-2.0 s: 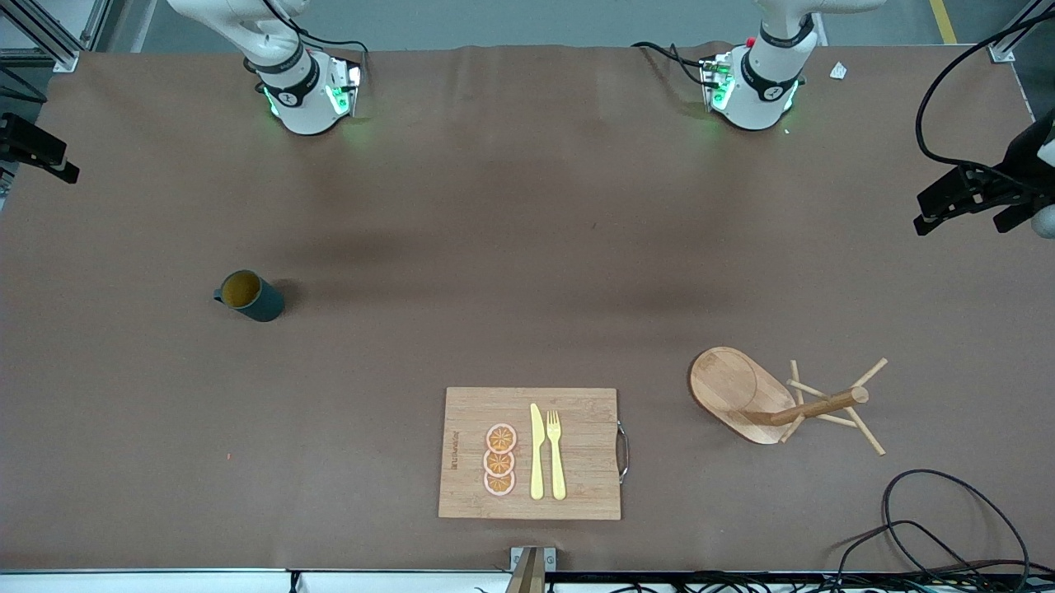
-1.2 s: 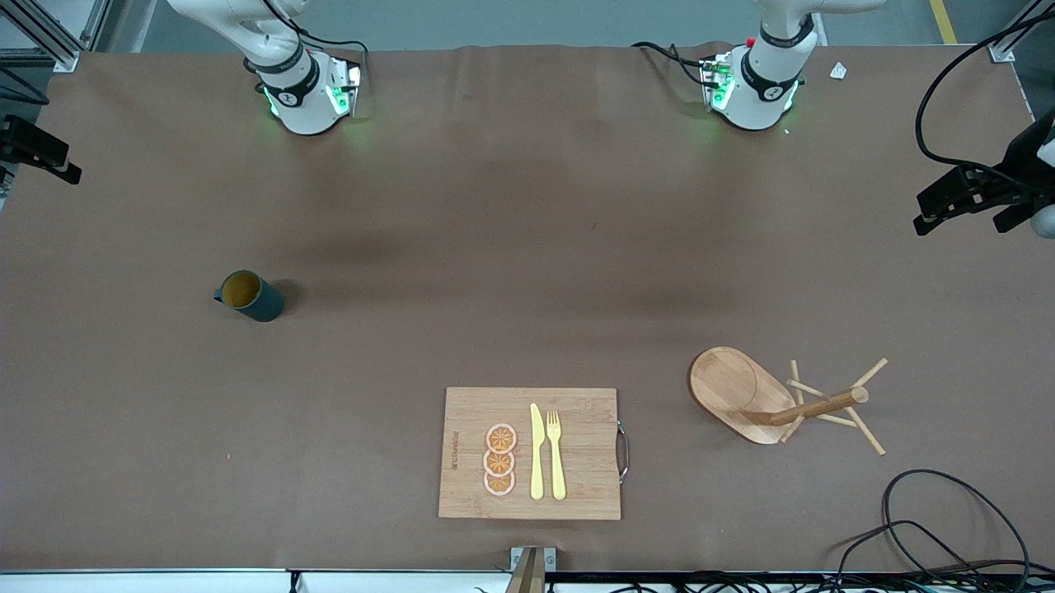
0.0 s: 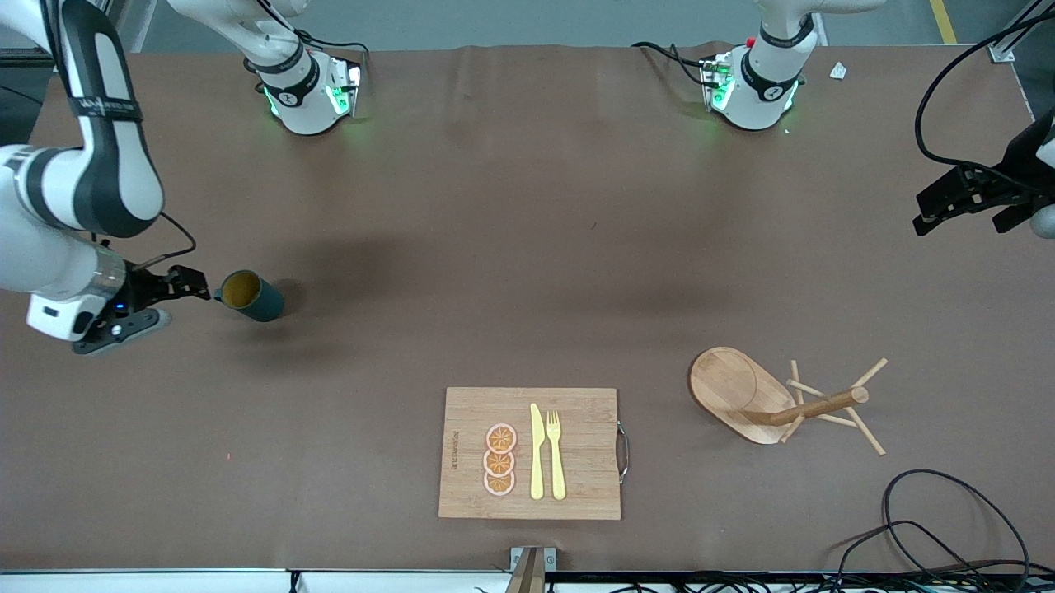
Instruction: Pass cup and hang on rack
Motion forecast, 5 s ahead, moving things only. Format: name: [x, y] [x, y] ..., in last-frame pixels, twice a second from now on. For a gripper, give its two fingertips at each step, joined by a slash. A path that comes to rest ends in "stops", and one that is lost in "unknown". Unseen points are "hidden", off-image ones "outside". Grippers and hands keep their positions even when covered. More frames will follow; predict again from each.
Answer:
dark teal mug: [251, 296] [251, 296] [253, 296] [275, 293] [341, 289] [428, 285] [510, 280] [541, 281] stops
robot's left gripper: [919, 230]/[992, 227] [919, 230]/[992, 227] [919, 230]/[992, 227] [919, 230]/[992, 227] [919, 230]/[992, 227] [919, 230]/[992, 227] [919, 230]/[992, 227] [919, 230]/[992, 228] [921, 231]/[994, 227] [892, 236]/[962, 235] [824, 232]/[887, 218]
robot's right gripper: [157, 316]/[205, 295] [200, 310]/[239, 287] [226, 305]/[242, 295] [246, 299]/[248, 298] [315, 299]/[317, 298] [418, 283]/[421, 283] [498, 279]/[500, 279] [525, 282]/[527, 282] [526, 283]/[532, 283] [508, 287]/[547, 285] [405, 292]/[455, 294]

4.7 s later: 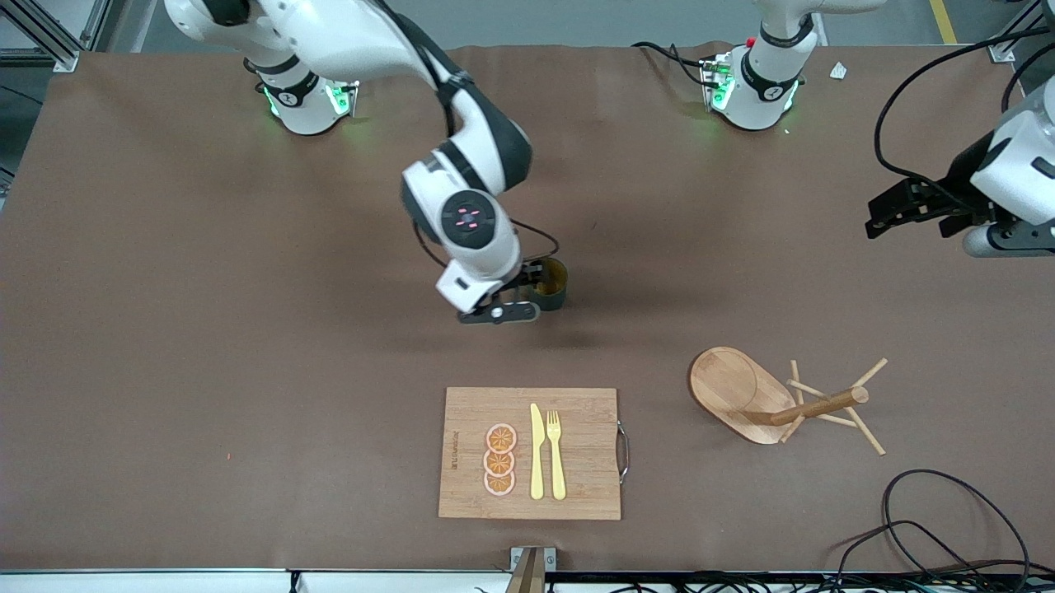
dark teal mug: [546, 283] [546, 283] [546, 283] [546, 283] [546, 283] [546, 283] [546, 285] [547, 286] [547, 294] [552, 311] [569, 340]
robot's left gripper: [868, 233]/[936, 231] [764, 223]/[821, 198] [635, 218]/[684, 182] [567, 242]/[605, 205] [518, 268]/[546, 234] [503, 289]/[529, 257] [508, 295]/[531, 263] [517, 302]/[539, 271] [526, 299]/[535, 285] [525, 308]/[531, 301] [526, 331]/[531, 322]
robot's right gripper: [482, 287]/[529, 284] [308, 312]/[361, 315] [181, 312]/[238, 312] [127, 284]/[184, 285] [87, 264]/[145, 269] [55, 249]/[119, 254] [74, 254]/[136, 257] [57, 230]/[121, 232] [41, 201]/[107, 203] [32, 177]/[100, 179] [10, 170]/[81, 170]

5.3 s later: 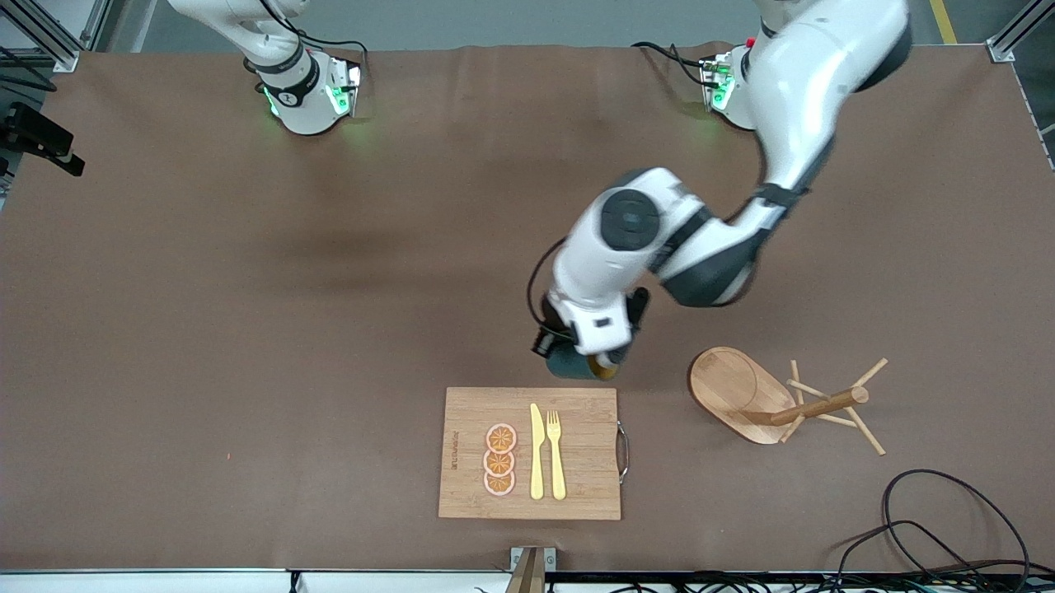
dark teal mug: [582, 356] [648, 374] [706, 389] [748, 395] [754, 393] [763, 389] [779, 387] [796, 385] [804, 384] [800, 386] [790, 390]
robot's left gripper: [541, 344]/[546, 334] [610, 357]/[614, 345] [675, 365]/[677, 354] [726, 370]/[727, 360] [736, 365]/[736, 356] [748, 363]/[747, 354] [771, 357]/[770, 348] [780, 356]/[779, 348] [789, 355]/[787, 347] [788, 358]/[786, 349] [795, 367]/[790, 342]

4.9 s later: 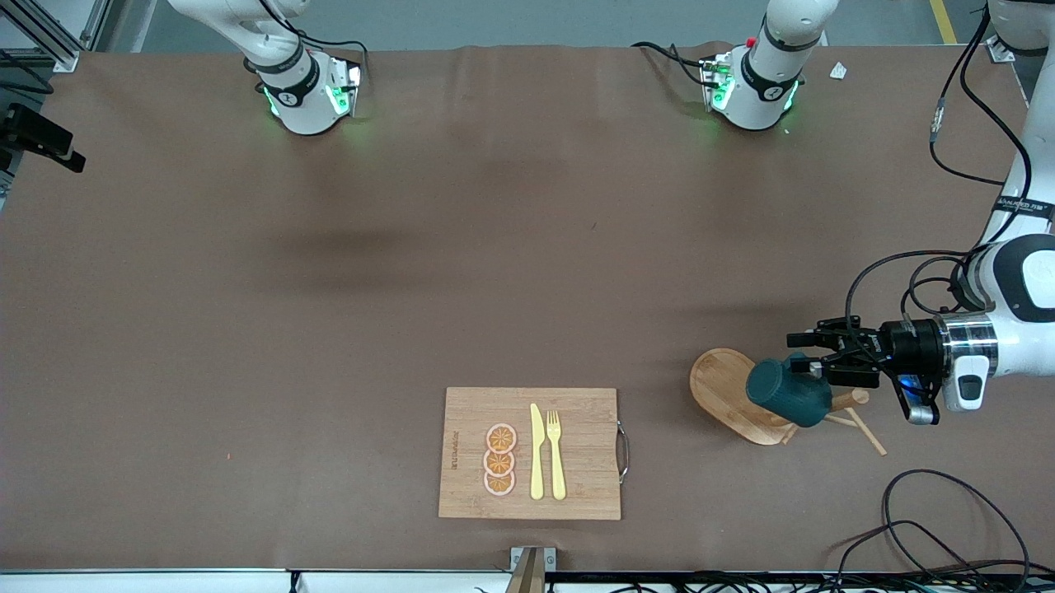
robot's left gripper: [792, 365]/[788, 343] [812, 361]/[806, 324] [828, 311]/[856, 289] [819, 282]/[867, 271] [814, 274]/[870, 268] [774, 276]/[835, 272] [735, 289]/[798, 283] [750, 291]/[814, 285] [780, 285]/[846, 281] [857, 285]/[926, 280] [860, 262]/[931, 256]

